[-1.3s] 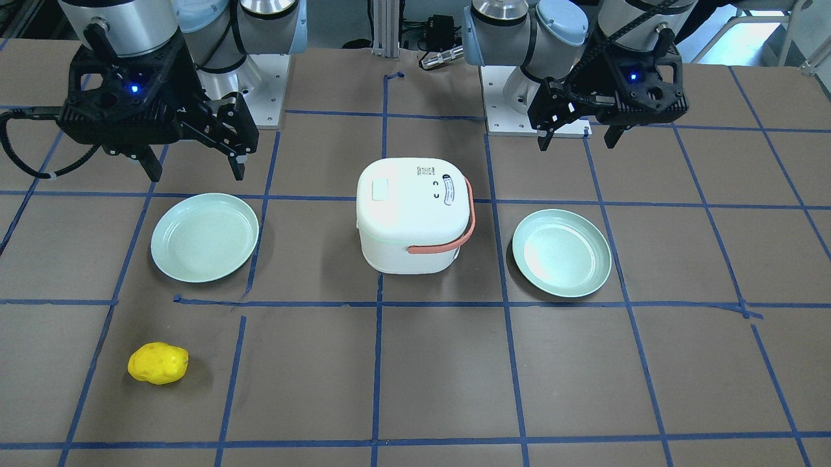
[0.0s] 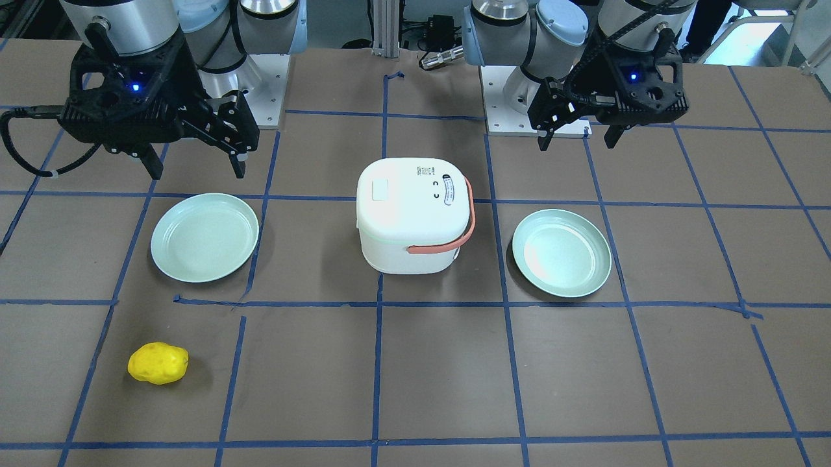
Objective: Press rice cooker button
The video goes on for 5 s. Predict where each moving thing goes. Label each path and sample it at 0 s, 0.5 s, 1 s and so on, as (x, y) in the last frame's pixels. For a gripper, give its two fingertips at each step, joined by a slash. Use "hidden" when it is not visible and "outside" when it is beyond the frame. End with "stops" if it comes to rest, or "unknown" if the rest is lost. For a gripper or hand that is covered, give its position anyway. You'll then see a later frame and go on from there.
white rice cooker lid: (413, 197) (413, 197) (413, 197) (413, 197) (413, 197) (413, 197) (412, 199) (414, 196) (419, 189) (435, 181) (453, 172)
robot's right gripper: (238, 173)/(162, 174) (242, 170)/(166, 171) (282, 169)/(240, 169) (335, 177)/(335, 177) (367, 188)/(366, 188) (378, 192)/(378, 192) (377, 191)/(377, 191) (376, 191)/(375, 191) (373, 189)/(345, 187) (324, 181)/(258, 175) (271, 178)/(199, 171)

